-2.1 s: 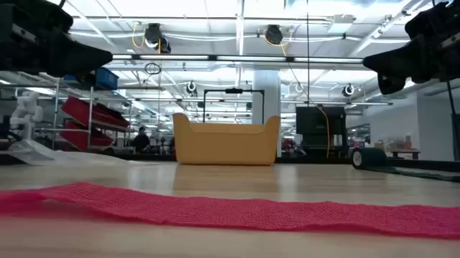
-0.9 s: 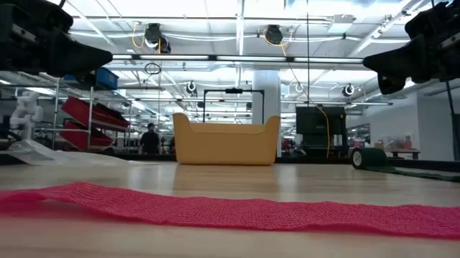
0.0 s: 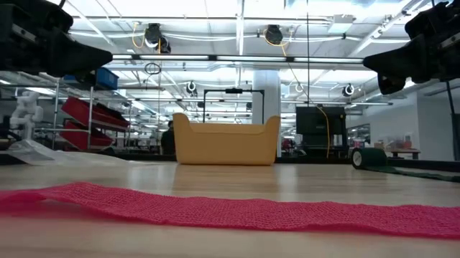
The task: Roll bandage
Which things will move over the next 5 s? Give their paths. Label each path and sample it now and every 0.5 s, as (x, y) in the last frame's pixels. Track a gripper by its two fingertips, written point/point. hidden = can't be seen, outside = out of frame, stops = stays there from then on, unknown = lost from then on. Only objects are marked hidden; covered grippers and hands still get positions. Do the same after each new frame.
right gripper: (363, 61)/(364, 64) (363, 61)/(364, 64) (363, 61)/(364, 64) (363, 61)/(364, 64) (363, 61)/(364, 64) (363, 60)/(364, 63) (364, 47)/(364, 51) (367, 3)/(367, 6) outside (331, 13)/(332, 17) (333, 16)/(333, 19)

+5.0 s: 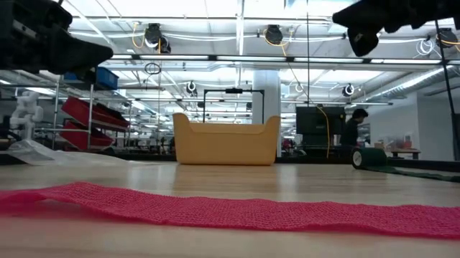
dark green bandage roll: (382, 163) (382, 163) (382, 163) (382, 163) (382, 163) (382, 163) (382, 163) (382, 163) (367, 163) (343, 162) (343, 163)
left gripper: (113, 51)/(112, 55) outside outside (181, 18)/(181, 22) (187, 0)/(186, 2) outside outside outside outside outside outside
right gripper: (333, 16)/(333, 19) (335, 3)/(336, 4) (337, 28)/(338, 32) (339, 83)/(341, 86) (339, 82)/(341, 85) (368, 116)/(371, 116) (389, 132)/(392, 131) (385, 151)/(382, 150) (362, 155)/(359, 153) (340, 157)/(338, 155) (344, 155)/(341, 153)

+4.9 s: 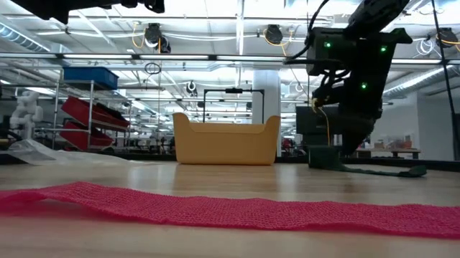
dark green bandage roll: (344, 163) (343, 163) (343, 163) (338, 162) (333, 162) (321, 161) (317, 161) (316, 161) (314, 161) (312, 161) (307, 161)
right gripper: (346, 156)/(344, 154) (333, 152)/(332, 150) (341, 148)/(338, 147) (334, 152)/(329, 149) (327, 155)/(320, 151) (317, 155)/(309, 150) (315, 152)/(303, 147) (313, 152)/(301, 147) (309, 155)/(298, 150) (306, 158)/(295, 153) (300, 155)/(291, 150)

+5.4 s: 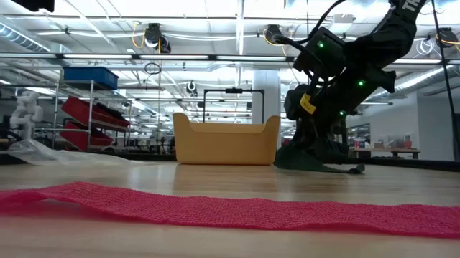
dark green bandage roll: (303, 160) (294, 124) (284, 89) (284, 34) (295, 4) (298, 2) (294, 2) (299, 3) (304, 4) (307, 2) (307, 2)
left gripper: outside outside outside outside outside outside outside (252, 0)/(255, 1) outside (266, 0)/(267, 5) outside
right gripper: (295, 150)/(288, 146) (294, 106)/(289, 102) (294, 61)/(290, 58) outside outside outside outside outside outside outside outside

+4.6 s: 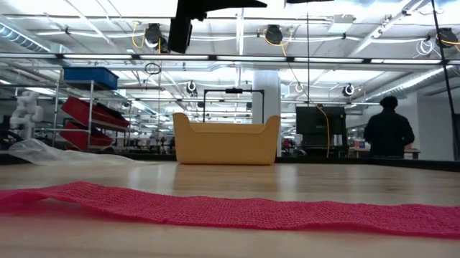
left gripper: (266, 0)/(267, 5) outside outside (302, 0)/(303, 6) outside outside outside outside outside outside outside

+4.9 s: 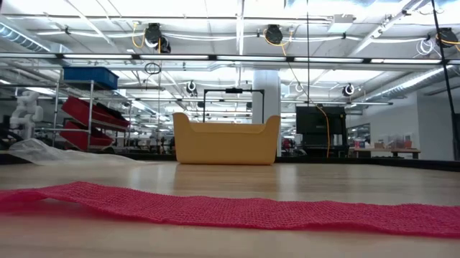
dark green bandage roll: hidden hidden hidden (282, 4) hidden hidden hidden hidden hidden hidden (301, 9)

